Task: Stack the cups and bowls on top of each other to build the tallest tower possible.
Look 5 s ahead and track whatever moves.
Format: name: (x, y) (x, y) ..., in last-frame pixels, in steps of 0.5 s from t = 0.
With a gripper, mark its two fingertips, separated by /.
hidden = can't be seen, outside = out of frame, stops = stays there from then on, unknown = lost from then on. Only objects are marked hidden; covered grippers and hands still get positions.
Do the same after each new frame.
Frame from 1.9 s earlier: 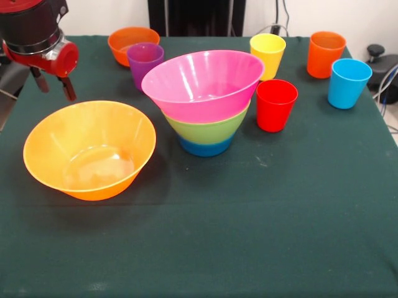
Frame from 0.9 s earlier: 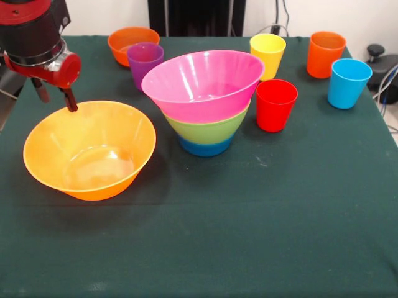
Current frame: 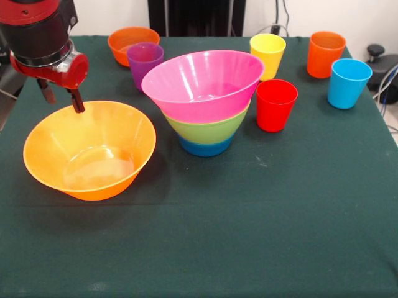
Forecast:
large orange bowl: (90, 150) (89, 148) (78, 145) (81, 120) (81, 120) (80, 129) (88, 158) stops
red and black gripper: (52, 102)/(80, 111) (62, 109)/(88, 117) (71, 118)/(96, 125) (81, 131)/(104, 138) (81, 132)/(105, 139) (76, 126)/(100, 133) (49, 106)/(76, 115) (40, 100)/(69, 109) (40, 100)/(69, 109) (40, 99)/(68, 109) (43, 95)/(71, 104)

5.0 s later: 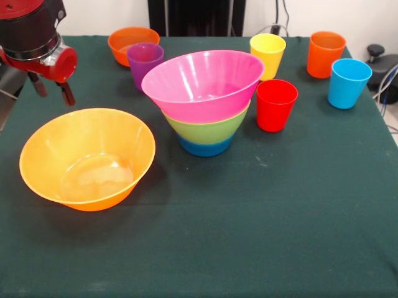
large orange bowl: (88, 158) (88, 158) (88, 158) (87, 157) (87, 154) (82, 150) (81, 150) (83, 160) (85, 171) stops
red and black gripper: (43, 95)/(71, 104) (44, 93)/(72, 102) (48, 94)/(75, 103) (53, 99)/(80, 109) (55, 104)/(82, 113) (62, 108)/(88, 116) (63, 109)/(89, 117) (54, 103)/(80, 112) (40, 96)/(67, 105) (39, 96)/(67, 105) (47, 102)/(74, 110)

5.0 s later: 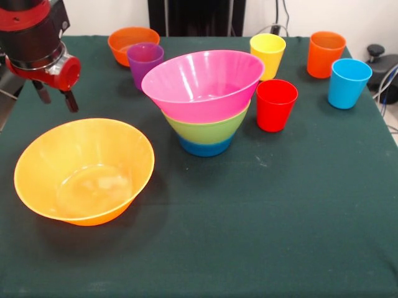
red and black gripper: (47, 102)/(74, 110) (49, 104)/(77, 112) (51, 103)/(79, 112) (53, 106)/(82, 115) (55, 111)/(83, 120) (53, 118)/(82, 127) (55, 124)/(83, 133) (59, 128)/(87, 137) (58, 133)/(87, 143) (58, 135)/(87, 145) (61, 137)/(89, 147)

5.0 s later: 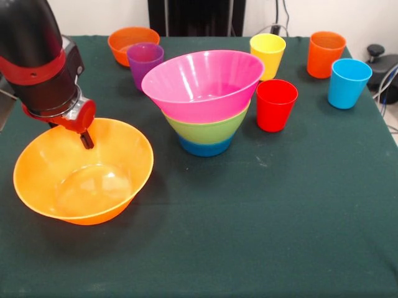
large orange bowl: (83, 171) (83, 171) (83, 171) (102, 164) (105, 163) (104, 163) (104, 163) (104, 163) (105, 163) (108, 160) (108, 158)
red and black gripper: (61, 137)/(89, 147) (61, 138)/(90, 148) (62, 139)/(90, 149) (64, 142)/(92, 152) (66, 144)/(95, 154) (67, 144)/(96, 154) (67, 144)/(96, 154) (66, 144)/(94, 154) (65, 144)/(92, 154) (63, 145)/(79, 151) (66, 146)/(73, 149)

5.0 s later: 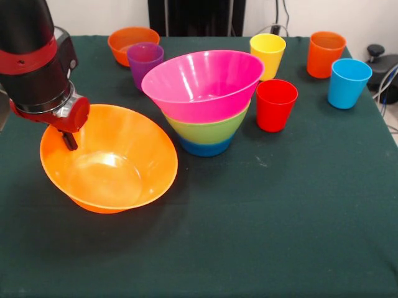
large orange bowl: (108, 158) (108, 158) (106, 143) (111, 105) (121, 77) (115, 78) (142, 60) (175, 32) (190, 19) (200, 12) (217, 9)
large pink bowl: (203, 88) (203, 88) (203, 88) (213, 83) (210, 87) stops
red and black gripper: (66, 146)/(73, 149) (66, 146)/(73, 149) (67, 120)/(73, 123) (71, 79)/(78, 82) (69, 57)/(76, 59) (70, 54)/(76, 57) (92, 37)/(98, 39) (119, 3)/(125, 6) (134, 1)/(139, 2) (145, 0)/(151, 0) (168, 0)/(173, 0)

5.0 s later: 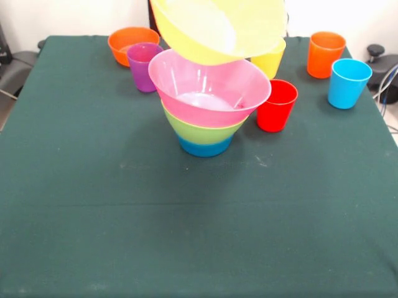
large orange bowl: (217, 9) (224, 19) (221, 33) (216, 47) (216, 58) (212, 62) (208, 64) (209, 80) (209, 84) stops
red and black gripper: (168, 0)/(173, 0) (176, 0)/(181, 0) (173, 8)/(178, 10) (170, 23)/(175, 26) (171, 38)/(176, 40) (167, 43)/(172, 45) (164, 43)/(169, 46) (158, 43)/(167, 46) (156, 43)/(166, 46) (155, 42)/(165, 43) (164, 14)/(173, 16)

